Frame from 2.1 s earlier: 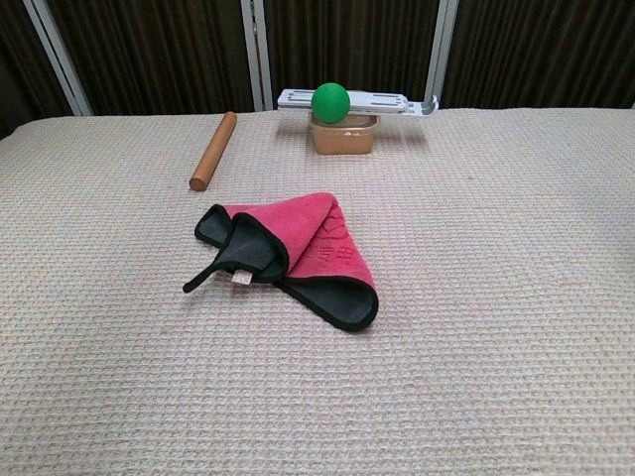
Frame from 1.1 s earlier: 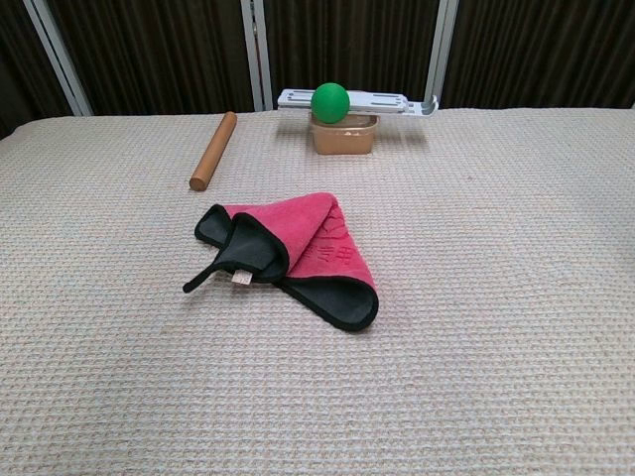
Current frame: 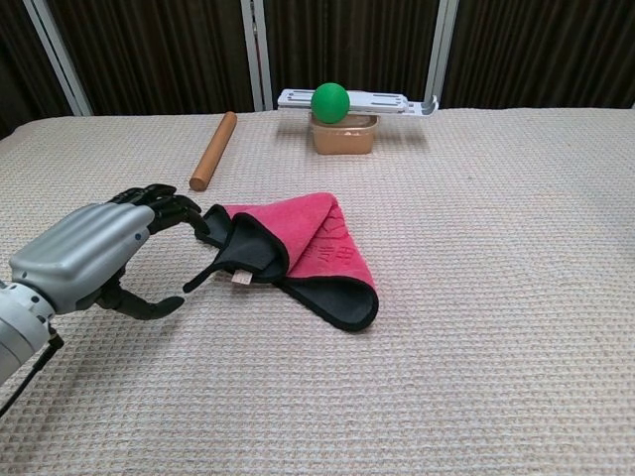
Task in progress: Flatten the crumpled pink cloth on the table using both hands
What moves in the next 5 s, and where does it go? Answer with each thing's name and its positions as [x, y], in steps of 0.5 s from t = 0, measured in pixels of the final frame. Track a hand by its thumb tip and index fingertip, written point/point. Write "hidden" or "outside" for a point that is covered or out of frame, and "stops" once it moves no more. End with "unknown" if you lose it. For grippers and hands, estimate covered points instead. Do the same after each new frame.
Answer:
pink cloth with dark backing: [296, 254] [296, 254] [296, 254] [296, 254] [296, 254] [295, 254] [295, 254] [297, 253] [307, 199] [372, 151] [427, 108]
left robot hand: [183, 300]/[208, 233] [200, 306]/[229, 236] [201, 291]/[218, 234] [198, 287]/[208, 255] [195, 286]/[197, 269] [188, 283]/[196, 262] [182, 279]/[185, 272] [193, 218]/[196, 212] [258, 72]/[261, 64] outside outside

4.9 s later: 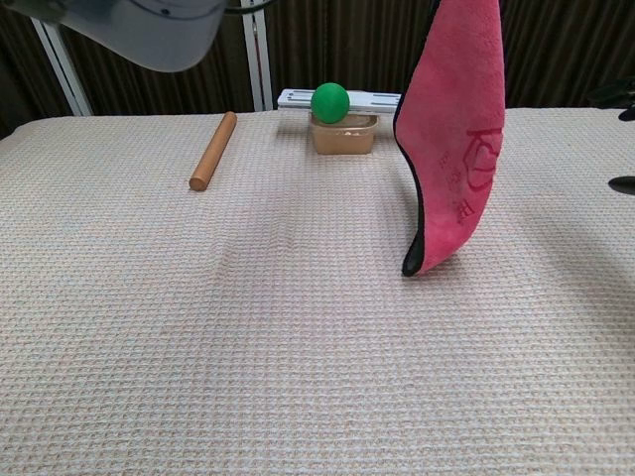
pink cloth with dark backing: [454, 121] [319, 55] [403, 104] [446, 137] [442, 136] [435, 135] [427, 134] [426, 131] [440, 123] [435, 117] [355, 139]
right robot hand: [609, 182]/[588, 96] [613, 192]/[591, 108] [619, 188]/[600, 106] [628, 183]/[611, 107] [560, 196]/[545, 123] [488, 207]/[482, 138] [451, 199]/[453, 146] [443, 170]/[448, 149] [481, 146]/[477, 125] [498, 136]/[482, 105] [494, 157]/[487, 89]

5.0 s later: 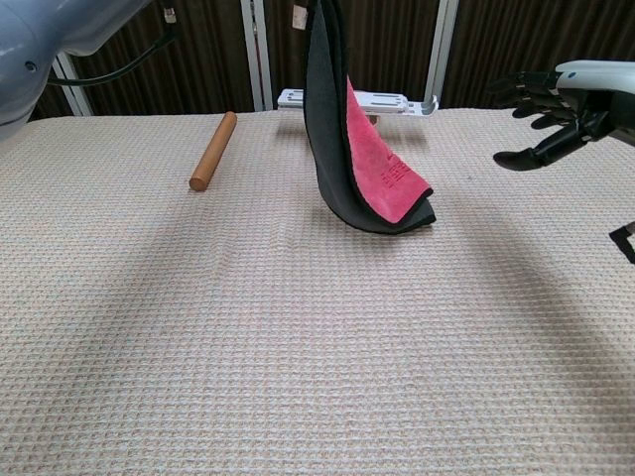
pink cloth with dark backing: [355, 139] [377, 129] [414, 129] [407, 129] [403, 133] [414, 134] [427, 136] [438, 134] [434, 133] [434, 133] [422, 117]
right robot hand: [494, 157]/[487, 89] [481, 183]/[467, 126] [471, 218]/[461, 196] [442, 227]/[442, 212] [428, 214]/[427, 197] [435, 214]/[435, 189] [436, 217]/[442, 181] [430, 225]/[441, 193] [443, 219]/[446, 201] [477, 198]/[476, 184] [522, 119]/[519, 102]

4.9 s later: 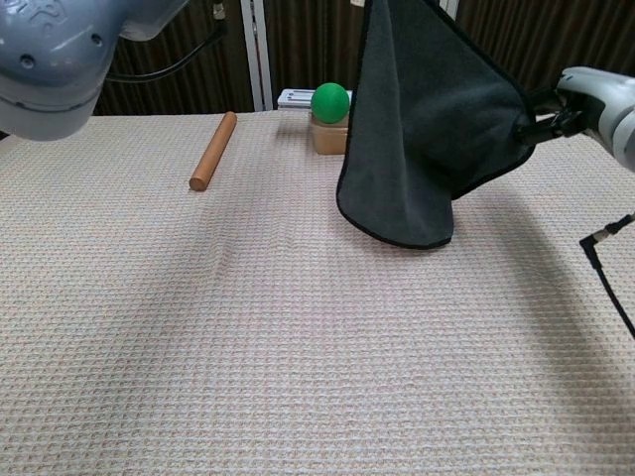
pink cloth with dark backing: [422, 121] [422, 103] [419, 89] [422, 100] [426, 130] [426, 182] [422, 227] [423, 266] [425, 294] [426, 314] [425, 323]
left robot hand: outside outside outside outside [270, 47]/[272, 39] [244, 123]/[247, 117] [211, 182]/[214, 176] [204, 237]/[207, 231] [214, 294]/[217, 287] [212, 339]/[227, 302] [177, 336]/[204, 268]
right robot hand: [517, 134]/[515, 117] [542, 60]/[538, 42] [526, 6]/[526, 0] [539, 39]/[535, 22] [553, 97]/[545, 72] [572, 188]/[559, 159] [592, 261]/[573, 229] [600, 318]/[577, 279] [599, 356]/[570, 313] [599, 372]/[549, 308] [619, 377]/[576, 270]

